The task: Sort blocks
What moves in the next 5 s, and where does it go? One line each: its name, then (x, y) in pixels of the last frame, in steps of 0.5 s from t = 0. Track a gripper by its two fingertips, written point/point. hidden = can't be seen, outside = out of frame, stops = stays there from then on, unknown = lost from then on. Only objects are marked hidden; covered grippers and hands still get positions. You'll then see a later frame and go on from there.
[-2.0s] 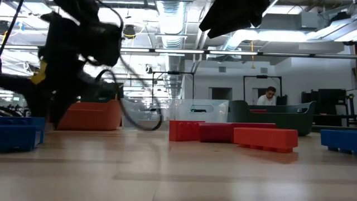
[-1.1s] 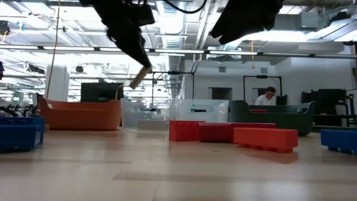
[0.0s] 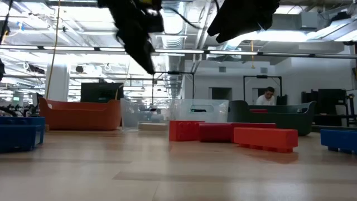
blue toy brick: (20, 130) (20, 130) (20, 130) (20, 130) (33, 122) (62, 96) (117, 43) (140, 53) (163, 74) (185, 97) (206, 119)
robot's left gripper: (151, 74)/(148, 73) (72, 89)/(56, 85) (48, 99)/(22, 95) (51, 110)/(23, 107) (40, 138)/(10, 142) (91, 91)/(84, 91) (127, 43)/(125, 43) (145, 51)/(146, 50) (191, 65)/(192, 64) (203, 102)/(204, 101) (195, 78)/(194, 75)
robot's right gripper: (209, 33)/(217, 40) (207, 35)/(216, 41) (206, 37)/(215, 43) (205, 36)/(215, 43) (205, 36)/(215, 43) (209, 41)/(217, 46) (204, 44)/(208, 44) (200, 64)/(204, 63) (208, 73)/(210, 71) (215, 51)/(219, 51) (232, 48)/(234, 50)

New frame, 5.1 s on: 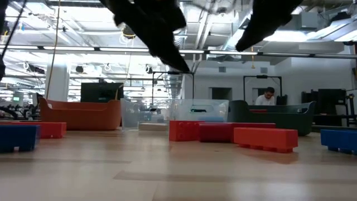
small blue block: hidden hidden hidden hidden hidden hidden hidden (224, 66) (211, 91) hidden hidden
robot's left gripper: (188, 71)/(186, 68) (161, 52)/(161, 52) (163, 53)/(162, 53) (163, 53)/(162, 54) (161, 55)/(159, 56) (161, 55)/(159, 57) (159, 57)/(157, 59) (161, 57)/(161, 60) (148, 69)/(147, 70) (150, 67)/(149, 69) (149, 66)/(149, 67)
robot's right gripper: (236, 48)/(237, 51) (327, 101)/(322, 105) outside outside outside outside outside (267, 76)/(271, 76) (198, 85)/(202, 87) (208, 81)/(212, 84) (316, 92)/(317, 94)

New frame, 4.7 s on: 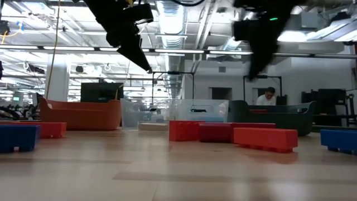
blue toy brick: hidden hidden hidden hidden hidden hidden hidden hidden hidden (285, 102) (217, 91)
robot's left gripper: (148, 68)/(148, 69) (151, 64)/(150, 65) (156, 60)/(154, 61) (151, 64)/(149, 66) (151, 64)/(149, 65) (151, 64)/(149, 66) (153, 62)/(152, 64) (151, 64)/(149, 66) (149, 66)/(148, 67) (155, 69)/(152, 70) (165, 65)/(167, 66)
robot's right gripper: (246, 80)/(248, 83) outside outside outside outside outside outside/(350, 114) outside/(341, 126) outside/(352, 141) (277, 96)/(266, 93) (199, 77)/(202, 78)

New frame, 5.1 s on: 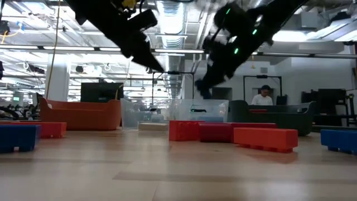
blue toy brick: (203, 89) hidden hidden hidden hidden hidden (190, 125) hidden (190, 125) stops
red toy brick: (187, 131) (187, 131) (187, 131) (187, 131) (186, 131) (189, 131) (193, 131) (195, 130) (197, 131) (201, 131) (201, 131)
robot's left gripper: (162, 70)/(163, 71) (145, 78)/(142, 79) (139, 73)/(136, 74) (117, 64)/(115, 63) (106, 62)/(104, 61) stops
robot's right gripper: (197, 90)/(200, 90) (198, 84)/(200, 85) (195, 90)/(188, 91) (183, 117)/(175, 112) (188, 125)/(179, 121) (185, 124)/(178, 120) (193, 124)/(183, 119) (196, 132)/(187, 126) (194, 127)/(187, 122) (198, 130)/(191, 126) (199, 118)/(190, 113)

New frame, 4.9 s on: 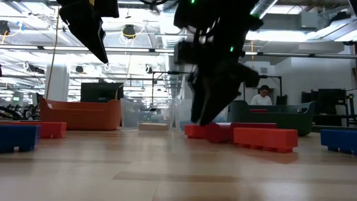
red toy brick: (201, 131) (201, 131) (200, 131) (195, 125) (170, 94) (151, 70) (152, 72) (154, 74) (141, 76) (127, 78) (106, 76)
robot's left gripper: (106, 63)/(104, 61) (106, 63)/(104, 61) (106, 63)/(103, 62) (110, 62)/(108, 61) (133, 70)/(132, 70) (133, 83)/(131, 82) (147, 75)/(145, 76) (148, 72)/(148, 73) (149, 71)/(148, 72) (126, 73)/(125, 74) (105, 67)/(107, 67)
robot's right gripper: (202, 125)/(193, 121) (206, 123)/(195, 119) (207, 136)/(196, 130) (206, 136)/(199, 132) (161, 85)/(161, 83) (147, 73)/(149, 72) (153, 79)/(154, 78) (151, 77)/(153, 76) (149, 76)/(152, 74) (179, 67)/(178, 67) (211, 86)/(209, 86)

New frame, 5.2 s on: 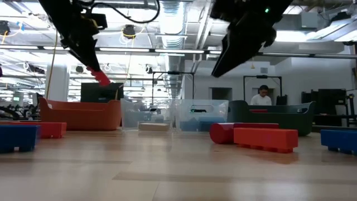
red toy brick: (98, 75) (93, 83) (85, 90) hidden hidden hidden hidden hidden hidden hidden hidden
robot's left gripper: (96, 70)/(98, 71) (95, 71)/(98, 72) (83, 83)/(85, 86) (74, 97)/(76, 101) (77, 95)/(79, 99) (59, 92)/(56, 93) outside (33, 104)/(21, 109) outside (4, 121)/outside outside
robot's right gripper: (214, 76)/(212, 75) (207, 75)/(205, 70) (196, 51)/(195, 51) (189, 50)/(187, 53) (194, 36)/(195, 43) (196, 56)/(201, 65) (172, 29)/(182, 43) outside outside stops

